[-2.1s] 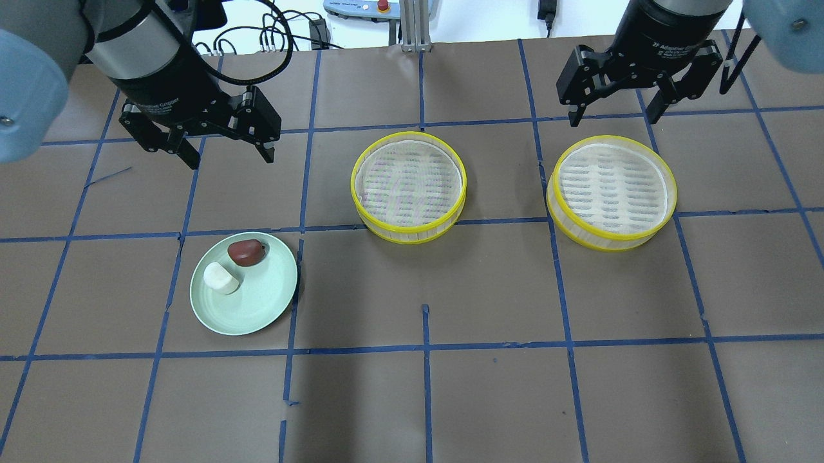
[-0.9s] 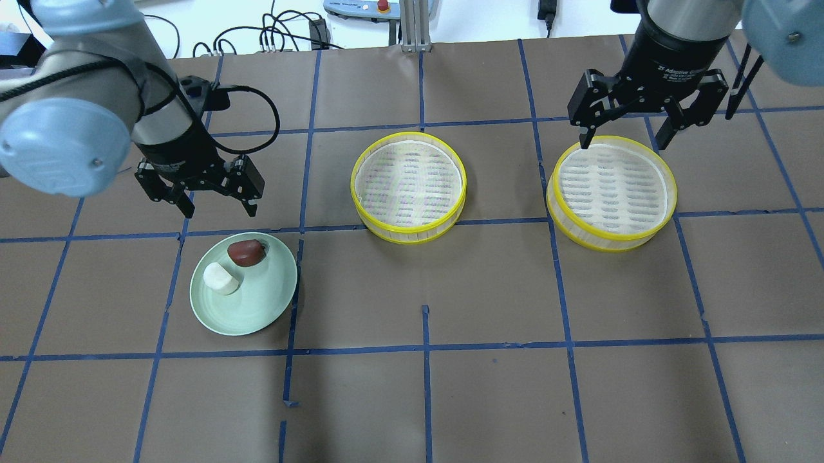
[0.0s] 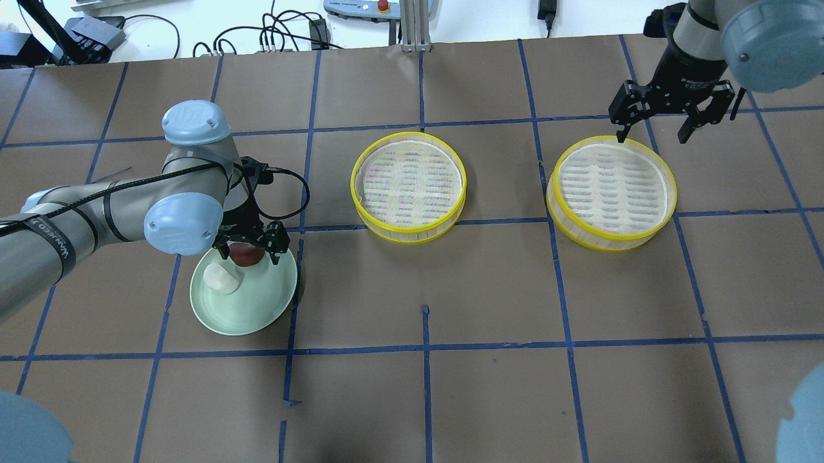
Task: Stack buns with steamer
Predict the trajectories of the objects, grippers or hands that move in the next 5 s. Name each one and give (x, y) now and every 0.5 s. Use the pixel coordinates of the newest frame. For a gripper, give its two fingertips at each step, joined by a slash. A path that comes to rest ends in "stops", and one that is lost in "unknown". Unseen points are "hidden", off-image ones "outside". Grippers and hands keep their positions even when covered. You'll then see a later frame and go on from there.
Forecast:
brown bun: (247, 252) (247, 252) (246, 252) (245, 250) (243, 248) (257, 223) (345, 171) (403, 160) (430, 157) (428, 163) hidden
yellow-rimmed steamer basket: (612, 192) (612, 192) (612, 192) (612, 192) (612, 192) (612, 191) (616, 184) (611, 164) (591, 148) (543, 137) (472, 143)
robot's left gripper: (229, 256)/(275, 260) (226, 254)/(267, 259) (228, 248)/(262, 254) (231, 248)/(262, 253) (241, 246)/(247, 246) (257, 206)/(263, 206) (349, 166)/(353, 164) (376, 166)/(402, 153) (365, 166)/(409, 146) (321, 172)/(369, 161) (246, 213)/(296, 209)
robot's right gripper: (620, 138)/(677, 139) (639, 153)/(692, 153) (645, 171)/(697, 170) (645, 194)/(694, 194) (652, 193)/(692, 193) (666, 193)/(673, 192) (670, 180)/(674, 180) (673, 160)/(677, 160) (652, 148)/(656, 148) (606, 138)/(611, 139) (528, 153)/(533, 154)

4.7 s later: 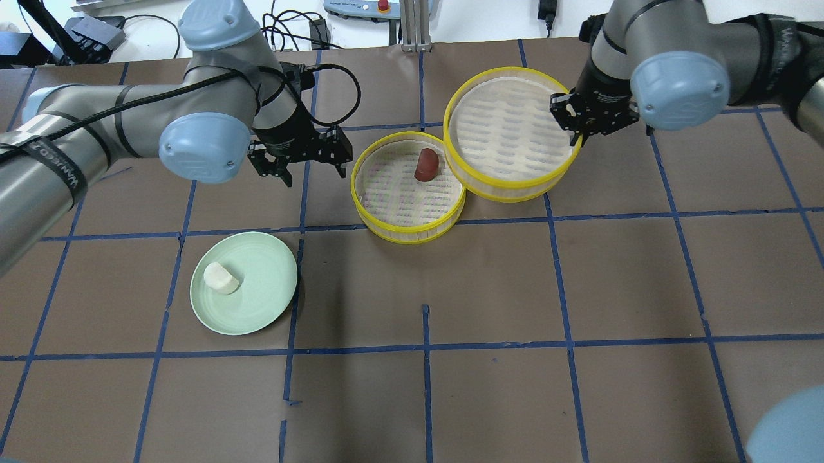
white bun: (221, 278) (221, 278) (221, 278) (223, 279) (226, 281) (230, 277) (247, 241) (284, 200) (336, 173) (382, 153) (392, 157)
yellow-rimmed steamer basket: (512, 134) (441, 151) (420, 162) (410, 168) stops
robot's left gripper: (291, 183)/(340, 175) (230, 233)/(277, 229) (202, 260)/(248, 259) (194, 269)/(239, 271) (212, 277)/(243, 279) (225, 274)/(230, 275) (240, 239)/(244, 238) (270, 188)/(274, 187) (330, 156)/(333, 153) (376, 148)/(380, 144) (366, 155)/(393, 133)
robot's right gripper: (572, 142)/(577, 143) (500, 164)/(505, 165) (476, 179)/(480, 181) (464, 190)/(468, 191) (462, 192)/(466, 193) (461, 185)/(465, 186) (460, 187)/(464, 188) (460, 189)/(464, 190) (455, 177)/(486, 185) (512, 149)/(570, 155) (565, 142)/(634, 140)

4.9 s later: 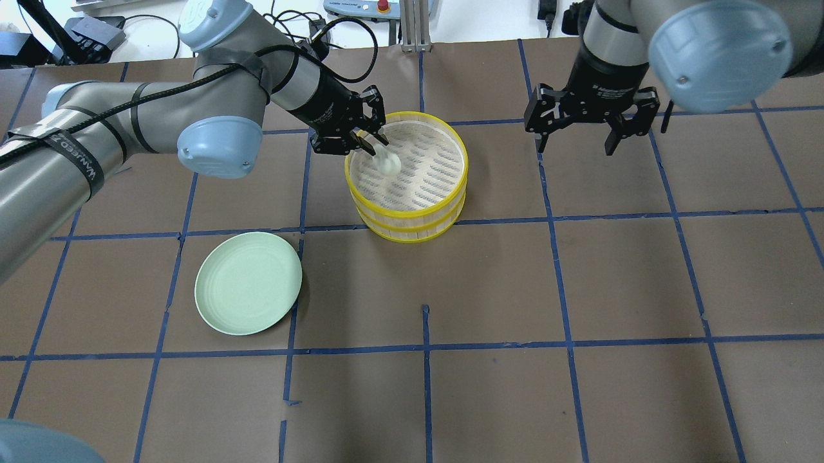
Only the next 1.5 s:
white bun: (386, 161) (407, 147) (418, 141) (418, 141)
robot's left gripper: (371, 152)/(389, 137) (349, 164)/(394, 133) (247, 163)/(310, 144) (201, 181)/(269, 173)
robot's right gripper: (556, 146)/(621, 146) (573, 140)/(646, 135) (578, 141)/(651, 136) (584, 141)/(657, 135)

